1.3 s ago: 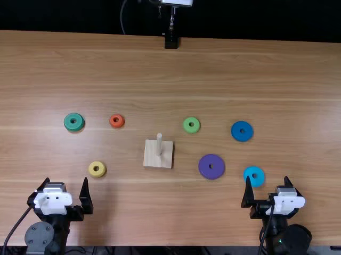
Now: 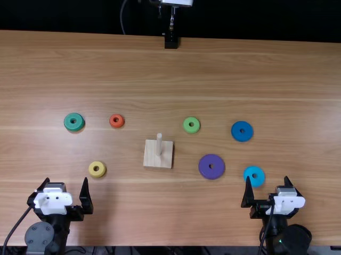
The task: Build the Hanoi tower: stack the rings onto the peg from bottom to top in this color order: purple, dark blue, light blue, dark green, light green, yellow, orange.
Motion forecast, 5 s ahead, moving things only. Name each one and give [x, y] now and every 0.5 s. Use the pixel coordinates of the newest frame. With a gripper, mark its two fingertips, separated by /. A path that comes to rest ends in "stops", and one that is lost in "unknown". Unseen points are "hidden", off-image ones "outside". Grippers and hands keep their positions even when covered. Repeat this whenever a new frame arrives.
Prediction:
robot's right gripper: [248, 177]/[284, 176] [248, 177]/[284, 176] [248, 179]/[284, 178] [256, 165]/[296, 162] [218, 147]/[254, 135] [202, 151]/[233, 139] [197, 157]/[227, 149] [198, 166]/[227, 158] [197, 169]/[226, 161] [197, 171]/[225, 163] [198, 170]/[223, 164]

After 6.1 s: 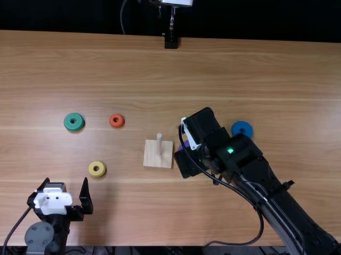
purple ring: [191, 152] [184, 135] [166, 132] [160, 132] [155, 131] [155, 131] [156, 133] [157, 140] [157, 149] [158, 154] [158, 154]
robot's right gripper: [178, 160]/[203, 147] [169, 144]/[196, 130] [153, 143]/[179, 127] [148, 142]/[174, 127] [142, 141]/[168, 125] [142, 141]/[168, 125] [143, 142]/[168, 126] [145, 146]/[170, 130] [147, 152]/[176, 134] [147, 145]/[177, 127] [182, 112]/[216, 102]

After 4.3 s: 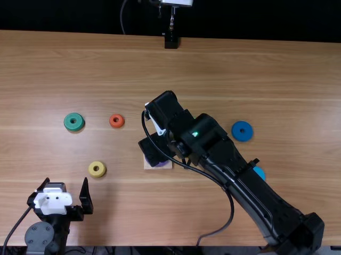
dark blue ring: [242, 131] [242, 131] [242, 131] [242, 131] [242, 131] [242, 131] [242, 131] [242, 131] [241, 131] [239, 134] [227, 138]
robot's right gripper: [145, 150]/[175, 131] [166, 120]/[200, 107] [201, 108]/[235, 102] [218, 107]/[250, 106] [230, 116]/[260, 115] [227, 124]/[256, 123] [226, 127]/[255, 126] [225, 128]/[254, 127] [229, 128]/[250, 128] [229, 133]/[250, 132] [213, 133]/[235, 129]

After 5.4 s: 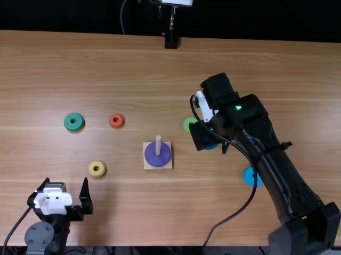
dark blue ring: [209, 139] hidden hidden hidden hidden hidden hidden [158, 148] [158, 152] stops
robot's right gripper: [193, 138]/[215, 130] [170, 142]/[192, 128] [162, 137]/[185, 123] [152, 138]/[174, 123] [149, 138]/[171, 123] [146, 141]/[168, 125] [143, 143]/[164, 127] [143, 144]/[167, 126] [141, 144]/[168, 124] [145, 129]/[176, 109] [203, 124]/[237, 115]

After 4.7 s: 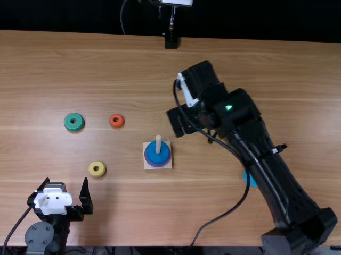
light blue ring: [254, 176] [254, 176] [254, 176] [254, 176] [254, 176] [254, 176] [254, 176] [253, 176] [252, 176] [248, 176] [232, 171]
robot's right gripper: [172, 120]/[204, 105] [220, 131]/[254, 124] [240, 157]/[274, 156] [244, 167]/[276, 168] [243, 168]/[274, 170] [242, 172]/[272, 174] [242, 173]/[272, 175] [235, 170]/[265, 172] [234, 170]/[264, 173] [239, 171]/[259, 173] [225, 168]/[246, 167]

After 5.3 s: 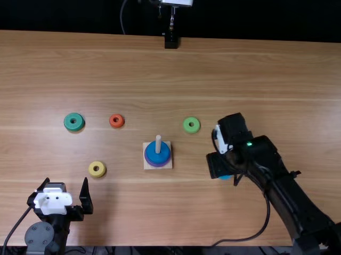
robot's right gripper: [211, 167]/[231, 162] [183, 157]/[204, 147] [167, 148]/[188, 136] [154, 138]/[175, 125] [147, 137]/[168, 123] [141, 140]/[162, 126] [141, 141]/[162, 127] [141, 141]/[162, 127] [144, 144]/[164, 130] stops

